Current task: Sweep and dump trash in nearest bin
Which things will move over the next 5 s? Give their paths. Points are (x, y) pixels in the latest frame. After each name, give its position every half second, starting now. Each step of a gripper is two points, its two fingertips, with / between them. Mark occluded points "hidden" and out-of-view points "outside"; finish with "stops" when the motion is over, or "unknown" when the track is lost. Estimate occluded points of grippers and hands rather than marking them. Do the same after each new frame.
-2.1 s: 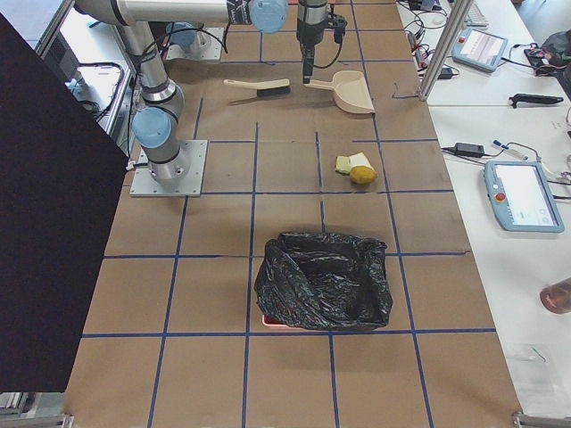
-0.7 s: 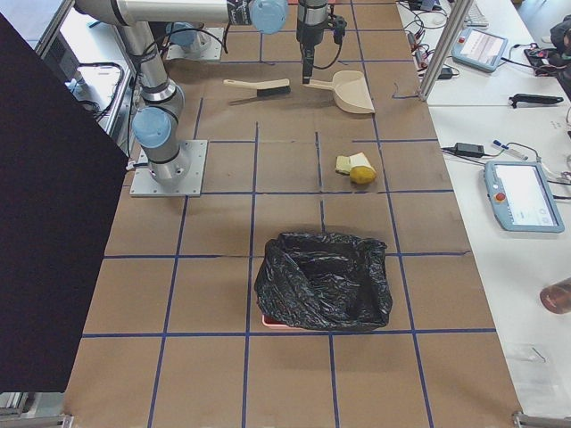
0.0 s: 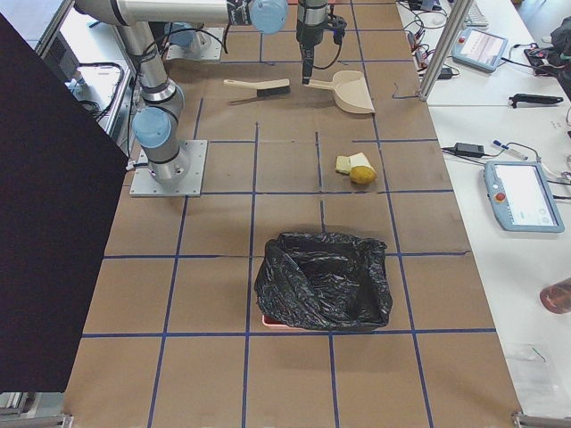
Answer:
robot's left gripper: outside (272, 7)/(272, 20) (261, 27)/(263, 40) (255, 43)/(257, 56) (248, 60)/(249, 73) (244, 68)/(245, 81) (244, 76)/(244, 89) (240, 78)/(241, 90) (238, 79)/(240, 90) stops

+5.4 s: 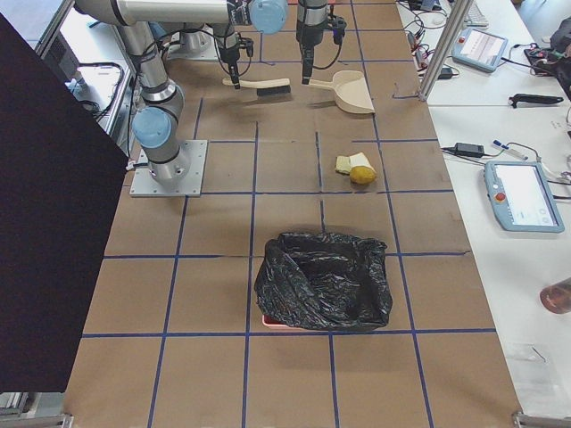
robot's left gripper: (236, 69)/(236, 73) (252, 34)/(252, 38) outside outside stops
robot's right gripper: (306, 65)/(305, 83) (306, 65)/(306, 83) (309, 66)/(309, 83) (317, 65)/(317, 82) (323, 59)/(323, 74) (323, 56)/(325, 70) (323, 66)/(325, 80) (321, 74)/(324, 87) (323, 77)/(325, 91) stops

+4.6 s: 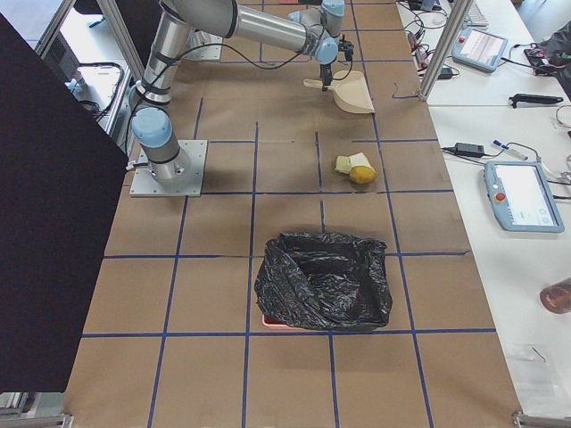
beige dustpan: (346, 91) (348, 90) (349, 89) (351, 88) (355, 78) (351, 82) (346, 88) (342, 103) (339, 133) (336, 164) (338, 187)
robot's right gripper: (322, 78)/(324, 91) (322, 81)/(324, 90) (323, 83)/(324, 88) (329, 77)/(330, 82) (330, 67)/(331, 72) (326, 64)/(327, 68) (321, 72)/(323, 77) (304, 95)/(308, 101) (297, 128)/(303, 134) (303, 167)/(312, 170) (309, 202)/(319, 204)

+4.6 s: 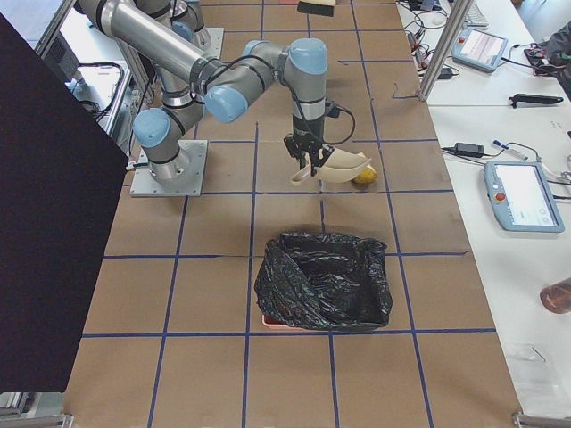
beige hand brush with black bristles: (308, 2) (310, 10) (313, 18) (329, 37) (343, 56) (349, 78) (354, 99) hidden hidden hidden hidden
beige dustpan: (335, 167) (338, 189) (340, 210) (344, 211) (348, 211) (351, 211) (355, 210) (356, 209) stops
robot's left gripper: outside outside (289, 11)/(289, 14) (303, 32)/(303, 36) (321, 56)/(321, 59) (329, 81)/(329, 85) (330, 97)/(331, 102) (330, 111)/(330, 116) (326, 123)/(326, 128) (325, 130)/(325, 136) (319, 133)/(318, 139)
robot's right gripper: (304, 171)/(313, 175) (310, 204)/(321, 207) (325, 227)/(336, 229) (333, 231)/(343, 232) (348, 230)/(358, 230) (355, 229)/(365, 229) (357, 227)/(367, 227) (360, 229)/(370, 228) (362, 224)/(372, 224) stops

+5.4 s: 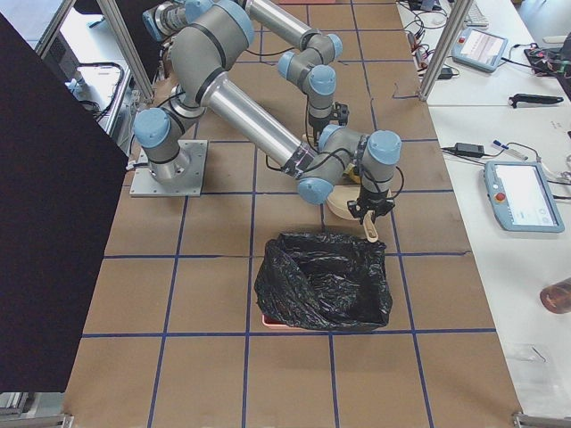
beige hand brush with black bristles: (339, 151) hidden hidden hidden hidden hidden hidden hidden hidden (337, 165) (337, 166)
pale bread slice: (358, 166) (356, 174) (355, 182) stops
small yellow sponge piece: hidden hidden (339, 181) (339, 188) (338, 193) stops
robot's left gripper: (317, 142)/(316, 147) (311, 150)/(311, 155) (303, 162)/(303, 167) (298, 171)/(298, 175) (295, 180)/(296, 184) (301, 167)/(302, 171) (308, 153)/(308, 158) (305, 157)/(306, 163) (305, 158)/(306, 164) (304, 159)/(305, 166) (302, 162)/(302, 167)

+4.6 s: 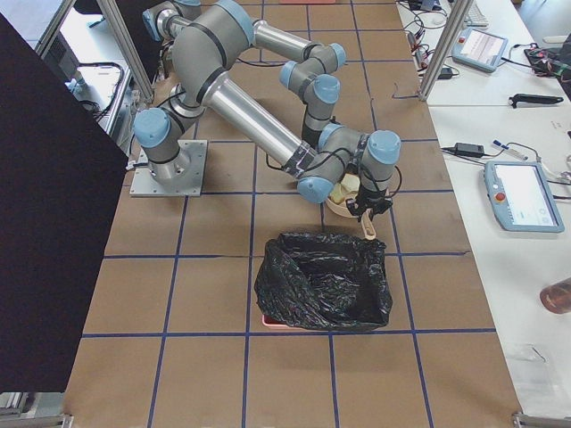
beige hand brush with black bristles: (337, 165) (337, 166) (336, 167) hidden hidden hidden hidden (350, 40) (331, 18) (312, 6) (290, 38)
beige dustpan: (357, 204) (357, 204) (357, 204) (357, 204) (357, 204) (358, 202) (360, 196) (361, 188) (354, 166) (347, 151) (336, 169)
yellow-brown potato: hidden hidden hidden hidden hidden hidden hidden hidden hidden (366, 147) (354, 167)
pale bread slice: (352, 184) (353, 185) (353, 187) (354, 189) (354, 189) (355, 188) (356, 184) (356, 177) (349, 157) (341, 143) (327, 162)
small yellow sponge piece: (337, 193) (337, 194) (336, 194) (335, 194) (335, 194) (336, 193) (338, 188) (339, 180) (332, 157) (324, 142) (311, 161)
robot's left gripper: (304, 159)/(305, 166) (302, 162)/(302, 167) (301, 167)/(301, 171) (293, 180)/(294, 183) (297, 156)/(297, 160) (316, 122)/(317, 126) (332, 69)/(333, 74) (329, 21)/(330, 25) outside outside/(292, 1) (270, 38)/(270, 42)
robot's right gripper: (359, 221)/(369, 220) (359, 221)/(368, 220) (359, 221)/(368, 220) (359, 221)/(368, 220) (359, 221)/(368, 220) (359, 220)/(369, 219) (362, 215)/(372, 214) (361, 204)/(371, 203) (354, 185)/(364, 186) (342, 170)/(353, 171) (329, 184)/(340, 185)

